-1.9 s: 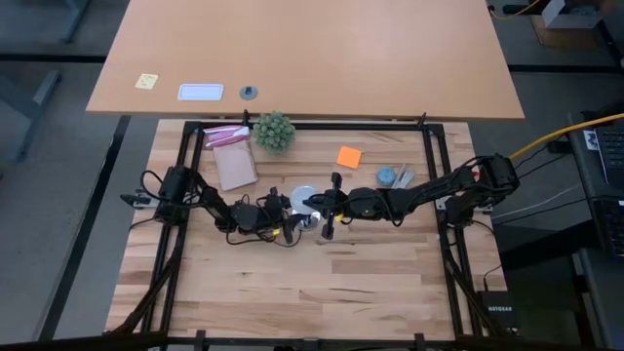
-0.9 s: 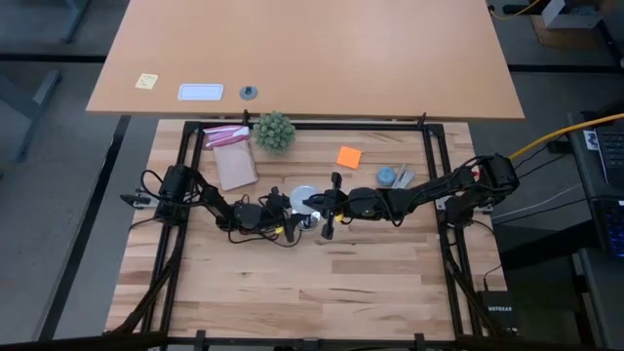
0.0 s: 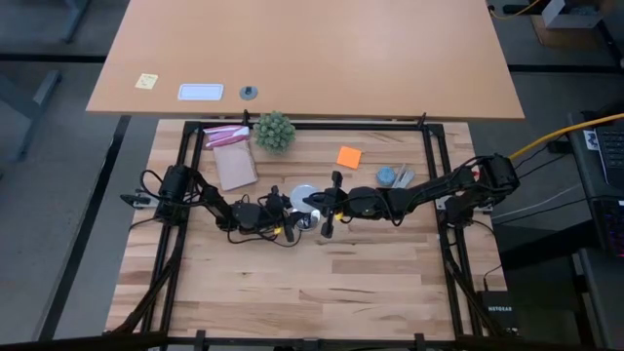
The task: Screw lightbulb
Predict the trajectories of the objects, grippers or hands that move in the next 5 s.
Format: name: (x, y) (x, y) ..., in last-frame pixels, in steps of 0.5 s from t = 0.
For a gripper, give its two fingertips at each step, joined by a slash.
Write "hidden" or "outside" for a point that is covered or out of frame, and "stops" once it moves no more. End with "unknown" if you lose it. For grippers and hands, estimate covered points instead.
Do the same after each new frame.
black power cord: (255, 215) (255, 215) (255, 215) (255, 215) (255, 215) (255, 215) (255, 215) (256, 218) (262, 232) (271, 248) (274, 252)
robot's right gripper: (305, 202)/(305, 202) (305, 202)/(305, 201) (305, 203)/(305, 203) (306, 206)/(306, 206) (307, 207)/(307, 206) (310, 229)/(310, 229) (314, 240)/(314, 240) (315, 231)/(315, 231) (316, 217)/(316, 217) (318, 208)/(319, 208) (320, 221)/(320, 221)

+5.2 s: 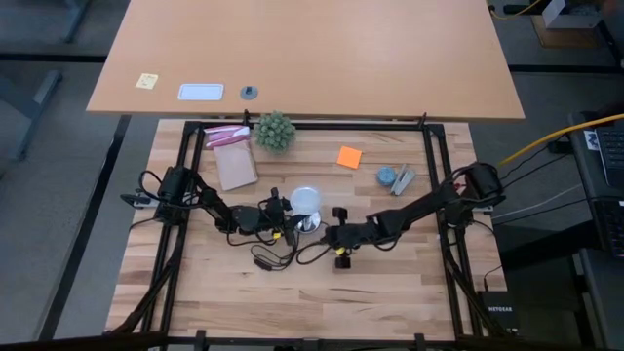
black power cord: (274, 252) (286, 254) (299, 256) (309, 258) (308, 258) (308, 258) (309, 258) (315, 253) (326, 236) (334, 222) (335, 221)
robot's right gripper: (320, 238)/(320, 238) (319, 228)/(319, 228) (319, 206)/(319, 206) (317, 205)/(317, 205) (322, 216)/(322, 216) (318, 247)/(318, 246) (313, 255)/(313, 254) (321, 239)/(321, 239) (324, 216)/(324, 216) (323, 205)/(323, 205) (324, 208)/(324, 208)

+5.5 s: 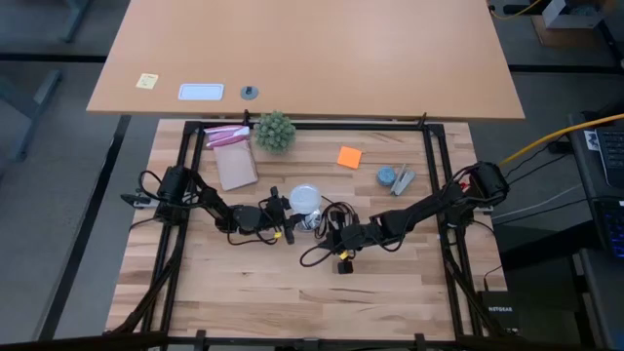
black power cord: (336, 219) (337, 215) (337, 194) (311, 172) (308, 171) (308, 171) (308, 171) (300, 172) stops
robot's right gripper: (318, 246)/(318, 246) (318, 239)/(318, 238) (316, 215)/(316, 214) (322, 199)/(322, 199) (321, 208)/(321, 207) (314, 236)/(314, 236) (317, 219)/(317, 219) (320, 205)/(320, 205) (316, 226)/(316, 225) (310, 228)/(310, 228) (312, 222)/(312, 222)

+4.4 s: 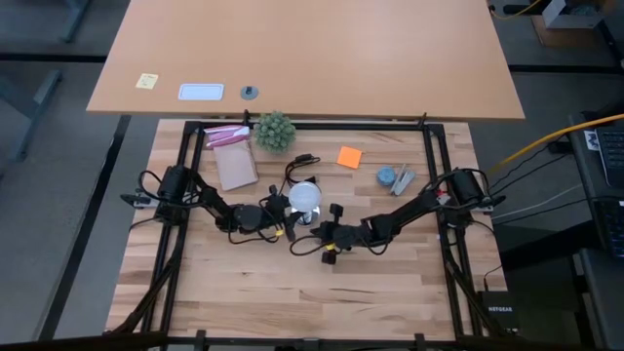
black power cord: (300, 172) (300, 172) (290, 175) (267, 196) (259, 223) (258, 228) (259, 230) (264, 234) (281, 247) (291, 255) (291, 255)
robot's right gripper: (310, 230)/(310, 229) (310, 226)/(310, 225) (316, 215)/(316, 215) (319, 208)/(319, 208) (318, 211)/(318, 211) (308, 238)/(308, 238) (305, 237)/(305, 237) (312, 228)/(312, 227) (322, 211)/(322, 211) (321, 208)/(321, 208) (315, 227)/(315, 227)

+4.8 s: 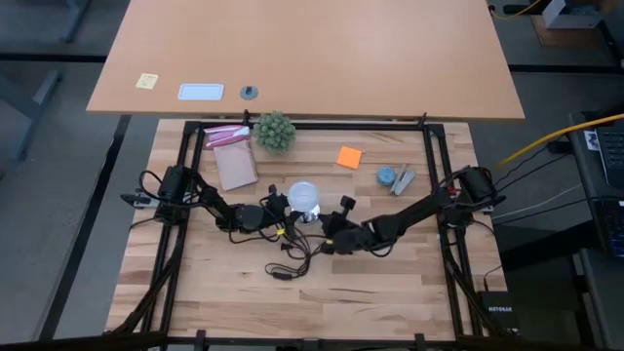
black power cord: (291, 255) (291, 255) (295, 252) (300, 249) (303, 247) (304, 247) (308, 243) (322, 222) (336, 202) (338, 200) (346, 213)
robot's right gripper: (318, 214)/(318, 214) (317, 228)/(317, 228) (319, 209)/(319, 209) (320, 197)/(320, 197) (318, 203)/(319, 203) (312, 241)/(312, 240) (315, 240)/(315, 240) (325, 209)/(325, 208) (326, 189)/(326, 188) (322, 192)/(322, 192) (317, 197)/(317, 197)

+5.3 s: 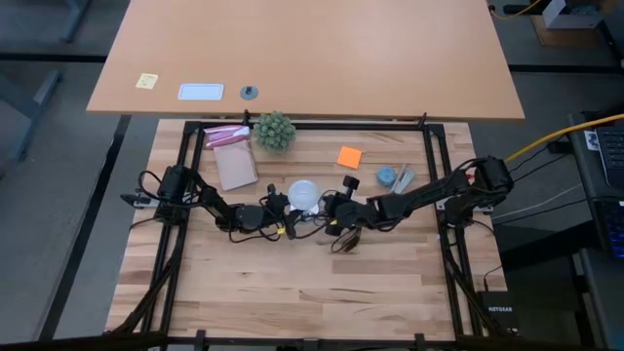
black power cord: (344, 227) (344, 227) (348, 222) (350, 212) (353, 202) (355, 194) stops
robot's right gripper: (323, 198)/(323, 197) (320, 230)/(320, 229) (328, 219)/(328, 218) (327, 189)/(327, 188) (320, 222)/(320, 221) (313, 227)/(314, 226) (312, 223)/(312, 223) (315, 216)/(316, 215) (318, 210)/(318, 210) (318, 210)/(318, 210) (313, 226)/(313, 226)

